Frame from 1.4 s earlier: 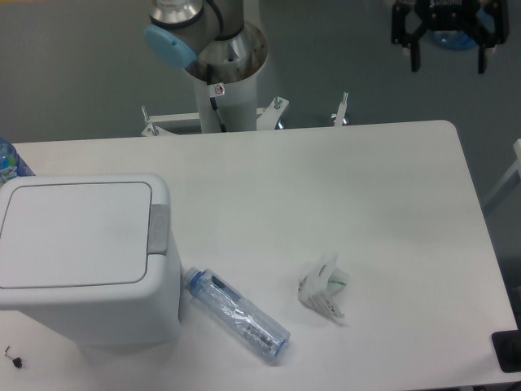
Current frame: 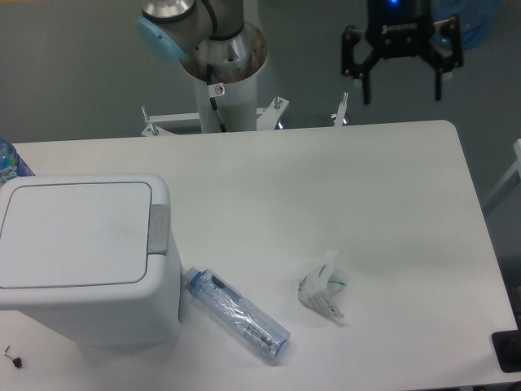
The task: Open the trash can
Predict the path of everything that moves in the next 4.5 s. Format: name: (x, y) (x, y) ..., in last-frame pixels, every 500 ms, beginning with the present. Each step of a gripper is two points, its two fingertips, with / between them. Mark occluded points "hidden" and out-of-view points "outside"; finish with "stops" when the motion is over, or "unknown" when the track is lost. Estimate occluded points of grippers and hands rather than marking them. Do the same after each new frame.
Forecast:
white trash can lid: (76, 235) (76, 235) (76, 235) (76, 235) (76, 235) (76, 235) (76, 235) (76, 235) (74, 232) (5, 216)
gripper: (440, 94)/(374, 99) (398, 127)/(331, 131) (348, 186)/(282, 192) (295, 207)/(232, 215) (262, 220)/(199, 228) (239, 226)/(176, 232) (236, 227)/(174, 233) (233, 228)/(171, 233) stops

